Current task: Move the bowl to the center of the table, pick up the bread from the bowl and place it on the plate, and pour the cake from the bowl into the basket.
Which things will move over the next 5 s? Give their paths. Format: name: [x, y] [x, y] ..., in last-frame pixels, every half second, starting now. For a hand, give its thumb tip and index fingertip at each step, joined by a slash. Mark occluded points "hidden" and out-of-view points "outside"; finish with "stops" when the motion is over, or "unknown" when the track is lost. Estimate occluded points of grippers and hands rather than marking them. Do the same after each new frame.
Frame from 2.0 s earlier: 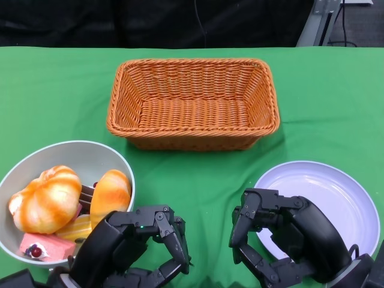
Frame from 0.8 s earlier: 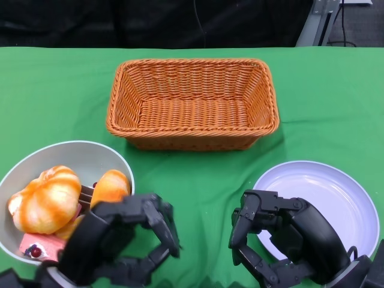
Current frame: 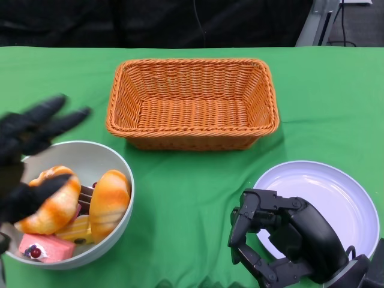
grey bowl: [65, 204] [65, 204] [65, 204] [66, 204] [69, 203] [86, 204] [103, 203] [129, 206] [145, 211] [161, 215] [173, 219]
striped croissant bread: [47, 200] [47, 200] [48, 200] [51, 199] [55, 197] [71, 196] [86, 197] [111, 200] [127, 203] [143, 207] [155, 210]
ring-shaped bread: [110, 205] [110, 205] [110, 205] [111, 205] [113, 205] [130, 209] [147, 208] [173, 213] [188, 220] [203, 227] [215, 233]
salmon pink cake slice: [47, 248] [47, 248] [47, 248] [48, 247] [50, 246] [65, 243] [83, 244] [108, 248] [121, 252] [134, 255] [145, 258]
yellow cake slice: [77, 229] [77, 229] [77, 229] [78, 229] [80, 229] [96, 229] [113, 228] [138, 232] [152, 237] [166, 242] [178, 245]
chocolate cake slice: [88, 198] [88, 198] [88, 198] [90, 198] [92, 198] [109, 199] [125, 198] [150, 201] [165, 206] [180, 211] [192, 215]
purple-pink cake slice: [61, 206] [61, 206] [61, 206] hidden hidden [81, 205] [92, 203] hidden hidden hidden hidden
left robot hand: [71, 175]/[66, 97] [25, 139]/[1, 75] [18, 160]/[0, 115] [28, 168]/[9, 127] [43, 173]/[20, 132] [62, 165]/[34, 124] [80, 166]/[50, 126] [106, 171]/[78, 129] [120, 174]/[95, 130] [134, 176]/[112, 131] [143, 176]/[125, 132]
right robot hand: [236, 245]/[230, 246] [236, 244]/[230, 245] [236, 244]/[230, 245] [235, 243]/[230, 244] [235, 243]/[229, 243] [234, 243]/[229, 243] [234, 243]/[228, 243] [233, 242]/[227, 243] [232, 240]/[227, 242] [232, 239]/[227, 240] [232, 236]/[227, 237]

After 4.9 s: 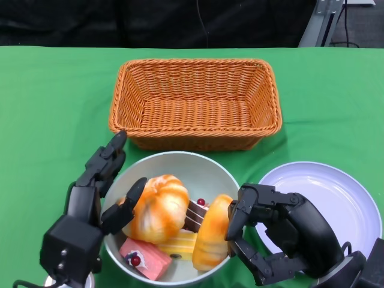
ring-shaped bread: [215, 233] [215, 233] [216, 232] [216, 232] [216, 232] [216, 232] [216, 232] [213, 234] [207, 236] [206, 238] [206, 238]
left robot hand: [146, 178]/[125, 131] [134, 166]/[125, 134] [121, 155]/[125, 136] [112, 148]/[121, 136] [106, 144]/[115, 135] [102, 140]/[112, 133] [93, 131]/[104, 124] [85, 125]/[97, 118] [83, 123]/[98, 116] stops
right robot hand: [232, 238]/[227, 239] [234, 230]/[228, 229] [237, 223]/[229, 218] [231, 223]/[216, 202] [221, 228]/[193, 181] [204, 231]/[170, 176] [191, 234]/[157, 185] [181, 234]/[150, 190] [168, 237]/[139, 189] [167, 244]/[135, 199] [168, 245]/[135, 201]

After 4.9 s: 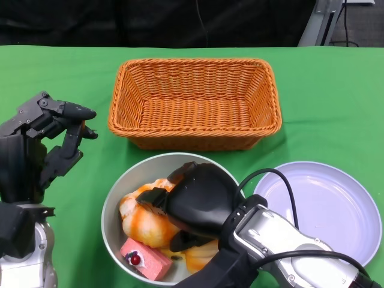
striped croissant bread: [156, 213] [151, 212] [151, 210] [152, 201] [154, 191] [157, 177] [171, 160] [209, 157] [241, 165] [260, 174] [277, 183]
ring-shaped bread: [207, 239] [200, 237] [199, 235] [208, 233] [216, 232] stops
left robot hand: [82, 121]/[96, 114] [83, 122]/[97, 115] [84, 122]/[98, 115] [84, 124]/[97, 118] [83, 125]/[97, 119] [84, 126]/[97, 119] [83, 126]/[95, 120] [80, 126]/[93, 120] [77, 127]/[90, 120] stops
right robot hand: [170, 247]/[136, 200] [158, 239]/[129, 203] [154, 232]/[130, 201] [156, 223]/[133, 192] [158, 212]/[138, 182] [165, 197]/[145, 169] [183, 182]/[166, 155] [220, 182]/[208, 155] [250, 189]/[243, 161] [267, 195]/[260, 168] [280, 201]/[274, 175]

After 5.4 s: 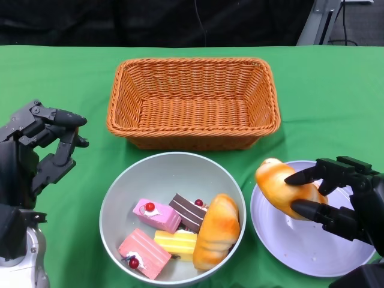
striped croissant bread: [290, 190] [300, 197] [310, 205] [316, 211] [320, 215] stops
left robot hand: [76, 128]/[87, 121] [76, 128]/[87, 121] [76, 128]/[87, 121] [76, 128]/[87, 121] [76, 128]/[88, 122] [77, 128]/[89, 121] [82, 129]/[94, 122] [88, 130]/[100, 124] [92, 131]/[104, 125] stops
right robot hand: [291, 206]/[284, 181] [300, 214]/[290, 194] [309, 222]/[296, 207] [311, 229]/[293, 201] [307, 233]/[284, 182] [296, 231]/[272, 173] [280, 227]/[249, 175] [263, 222]/[225, 178] [249, 219]/[205, 180] [248, 219]/[203, 182] [247, 219]/[201, 184]

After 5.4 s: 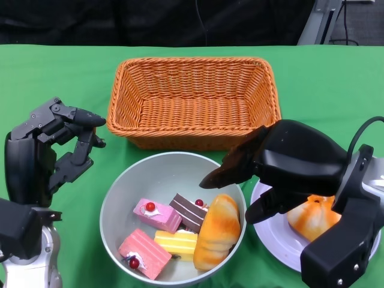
grey bowl: [173, 220] [173, 220] [173, 220] [173, 220] [173, 220] [172, 220] [171, 219] [172, 219] [172, 219] [162, 216] [156, 211]
ring-shaped bread: [216, 232] [216, 232] [216, 232] [216, 232] [214, 232] [213, 233] [210, 235] [209, 239] [207, 242] [193, 244] [180, 242]
salmon pink cake slice: [144, 254] [144, 254] [144, 254] [144, 254] [144, 254] [143, 253] [142, 253] [141, 252] [138, 251] [124, 239] [112, 224]
yellow cake slice: [176, 245] [176, 245] [176, 245] [176, 245] [176, 245] [175, 245] [173, 244] [172, 243] [168, 241] [156, 234] [143, 225]
chocolate cake slice: [190, 213] [190, 213] [190, 213] [189, 213] [188, 213] [186, 213] [184, 212] [183, 212] [179, 210] [171, 205] [164, 199]
purple-pink cake slice: [157, 215] [157, 215] [157, 215] [157, 215] [156, 215] [155, 215] [153, 215] [152, 214] [149, 212] [142, 202] [137, 195]
left robot hand: [94, 128]/[106, 122] [95, 127]/[108, 121] [97, 126]/[109, 120] [98, 125]/[110, 119] [100, 125]/[111, 119] [101, 123]/[113, 116] [102, 120]/[114, 114] [104, 120]/[116, 113] [105, 120]/[117, 113] stops
right robot hand: [246, 218]/[200, 185] [242, 221]/[198, 192] [237, 224]/[196, 198] [233, 226]/[194, 204] [231, 227]/[192, 204] [229, 229]/[189, 207] [227, 235]/[187, 212] [229, 243]/[188, 224] [229, 248]/[188, 229] [217, 253]/[177, 233] [203, 255]/[168, 233]

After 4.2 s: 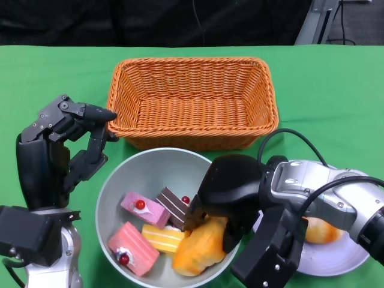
grey bowl: [169, 218] [158, 214] [154, 209] [150, 205] [147, 201] [148, 195] stops
ring-shaped bread: [203, 244] [187, 245] [175, 240] [173, 231] [171, 222] [171, 206] [161, 182] [168, 171] [175, 160] [217, 157] [259, 155]
salmon pink cake slice: [133, 249] [118, 233] [109, 218] [107, 216] [106, 213] [109, 211] [114, 214] [115, 215] stops
yellow cake slice: [164, 239] [150, 230] [139, 221] [138, 219] [137, 216] [139, 211] [146, 213] stops
chocolate cake slice: [175, 208] [169, 203] [161, 197] [159, 194] [156, 190] [155, 182] hidden hidden [164, 184] stops
purple-pink cake slice: [145, 210] [140, 197] [136, 194] [136, 194] [135, 192] [134, 186] [139, 189] [143, 192] [146, 195] stops
left robot hand: [106, 122]/[117, 116] [107, 122]/[119, 115] [107, 122]/[118, 115] [105, 123]/[116, 117] [103, 124]/[114, 117] [99, 124]/[110, 117] [97, 125]/[107, 118] [96, 125]/[106, 118] [95, 125]/[105, 119] [90, 125]/[100, 118] [86, 124]/[94, 118]
right robot hand: [226, 249]/[185, 230] [211, 255]/[172, 234] [199, 254]/[166, 232] [195, 240]/[166, 220] [192, 225]/[166, 207] [193, 206]/[168, 192] [192, 187]/[172, 175] [201, 180]/[182, 165] [209, 173]/[191, 155] [249, 175]/[234, 156] [289, 177]/[277, 157]

